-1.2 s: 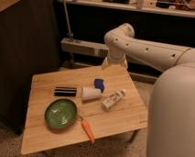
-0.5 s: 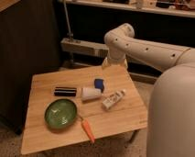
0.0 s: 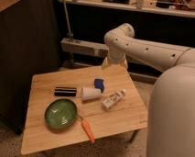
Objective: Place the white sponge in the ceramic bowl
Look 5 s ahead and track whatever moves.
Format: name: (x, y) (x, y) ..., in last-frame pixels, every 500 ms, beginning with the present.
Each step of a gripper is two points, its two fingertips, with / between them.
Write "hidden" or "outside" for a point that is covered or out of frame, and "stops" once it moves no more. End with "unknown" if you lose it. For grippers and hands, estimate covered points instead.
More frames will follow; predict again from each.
blue sponge: (99, 85) (99, 85) (99, 85) (99, 85) (99, 85) (99, 85) (99, 85) (99, 85) (99, 85) (97, 85) (84, 87)
robot's right gripper: (104, 68)/(124, 67) (104, 68)/(124, 67) (103, 68)/(123, 67) (92, 73)/(110, 71) (89, 79)/(106, 77) (87, 81)/(104, 79) (88, 83)/(104, 81) (88, 85)/(104, 83) (91, 86)/(101, 84) (94, 86)/(96, 85) (84, 78)/(87, 78)

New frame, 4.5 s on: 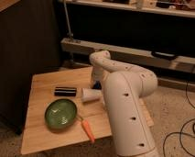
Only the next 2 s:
blue sponge: (97, 85) (84, 87) (72, 90) (65, 99) (62, 110)
white paper cup: (91, 95) (92, 97) (92, 98) (92, 99) (92, 100)
robot's right gripper: (94, 86)/(96, 85) (84, 78)/(87, 78) (71, 85)/(73, 84) (62, 104)/(69, 99) (55, 115)/(69, 101)

